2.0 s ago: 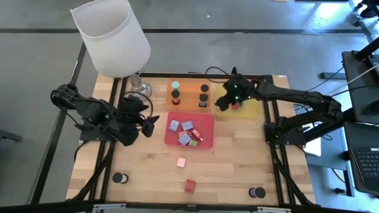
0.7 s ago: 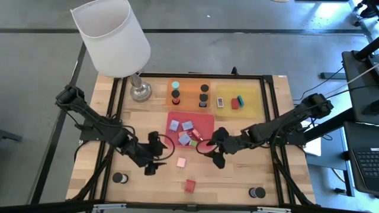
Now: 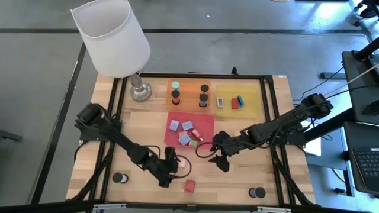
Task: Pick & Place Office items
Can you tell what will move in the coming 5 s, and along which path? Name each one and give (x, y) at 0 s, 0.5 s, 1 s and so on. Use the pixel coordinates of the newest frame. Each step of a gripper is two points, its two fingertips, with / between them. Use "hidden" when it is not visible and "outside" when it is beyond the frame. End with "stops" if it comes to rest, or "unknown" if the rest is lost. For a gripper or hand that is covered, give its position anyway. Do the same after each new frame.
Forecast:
pink binder clip: (181, 163) (181, 163) (182, 162) hidden hidden hidden hidden hidden hidden (180, 128) (180, 128)
robot's left gripper: (181, 162)/(179, 176) (183, 155)/(183, 168) (183, 156)/(182, 168) (185, 161)/(185, 168) (191, 155)/(191, 163) (188, 130)/(191, 137) (180, 123)/(184, 129) (178, 125)/(184, 131) (177, 125)/(183, 132) (179, 139)/(185, 147) (170, 159)/(178, 165)

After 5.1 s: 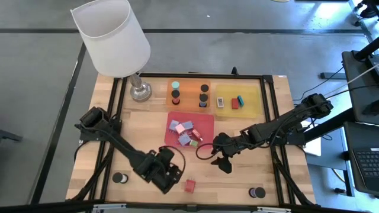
robot's left gripper: (170, 160)/(178, 166) (184, 169)/(191, 174) (193, 175)/(200, 183) (193, 183)/(190, 196) (194, 180)/(192, 193) (192, 180)/(188, 192) (191, 180)/(186, 192) (192, 179)/(189, 192) (194, 178)/(193, 191) (186, 181)/(185, 195) (189, 177)/(187, 194)
robot's right gripper: (211, 164)/(212, 154) (211, 164)/(212, 154) (210, 161)/(210, 150) (210, 161)/(210, 150) (210, 160)/(210, 150) (209, 157)/(211, 147) (209, 153)/(213, 144) stops

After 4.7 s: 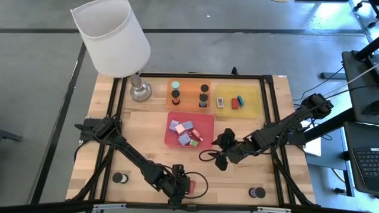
red binder clip: (190, 186) (190, 186) (190, 186) (192, 182) (193, 160) (194, 134) hidden hidden hidden (195, 135) (195, 135)
robot's left gripper: (187, 180)/(185, 196) (191, 178)/(189, 195) (190, 177)/(189, 193) (191, 176)/(190, 188) (190, 155)/(194, 166) (185, 125)/(193, 132) (183, 126)/(191, 133) (182, 127)/(190, 133) (181, 127)/(188, 134) (181, 128)/(187, 137) (180, 128)/(188, 138)

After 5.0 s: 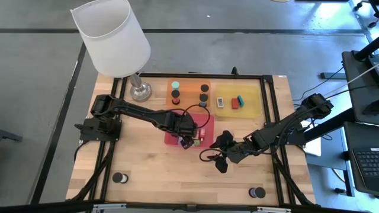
robot's left gripper: (180, 128)/(188, 138) (174, 144)/(180, 156) (155, 176)/(158, 192) (145, 180)/(142, 197) (148, 178)/(143, 195) (138, 178)/(132, 195) (129, 175)/(124, 191) (123, 173)/(119, 189) (123, 173)/(119, 189) (121, 171)/(121, 187) (118, 172)/(118, 187)

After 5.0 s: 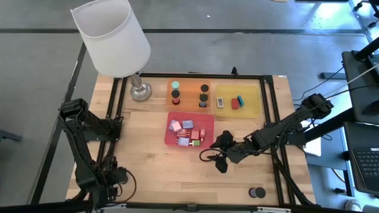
white bottle with black cap: hidden (121, 178) (121, 177) (131, 170) (149, 145) (178, 112) hidden hidden hidden hidden hidden
robot's left gripper: (118, 172)/(118, 187) (117, 168)/(119, 183) (118, 170)/(120, 181) (122, 169)/(125, 178) (142, 143)/(147, 151) (171, 107)/(177, 114) (188, 90)/(193, 95) (182, 84)/(188, 89) (182, 85)/(187, 90) (182, 85)/(188, 91) (186, 79)/(193, 86)
robot's right gripper: (207, 157)/(210, 147) (207, 157)/(210, 147) (207, 157)/(210, 147) (207, 157)/(210, 147) (207, 157)/(210, 147) (207, 157)/(210, 147) (207, 157)/(210, 148) (208, 157)/(210, 147) (208, 157)/(210, 147) (204, 142)/(210, 134) (205, 153)/(208, 144)

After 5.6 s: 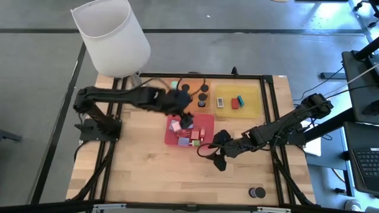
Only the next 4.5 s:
robot's left gripper: (188, 105)/(194, 115) (181, 128)/(187, 140) (178, 129)/(186, 139) (179, 128)/(188, 137) (179, 127)/(187, 136) stops
robot's right gripper: (206, 157)/(208, 148) (201, 152)/(206, 146) (205, 161)/(207, 154) (260, 197)/(252, 187) (263, 199)/(252, 190) (261, 202)/(250, 192) (261, 199)/(248, 185) (265, 202)/(252, 190) (263, 202)/(251, 189) (261, 200)/(253, 191)

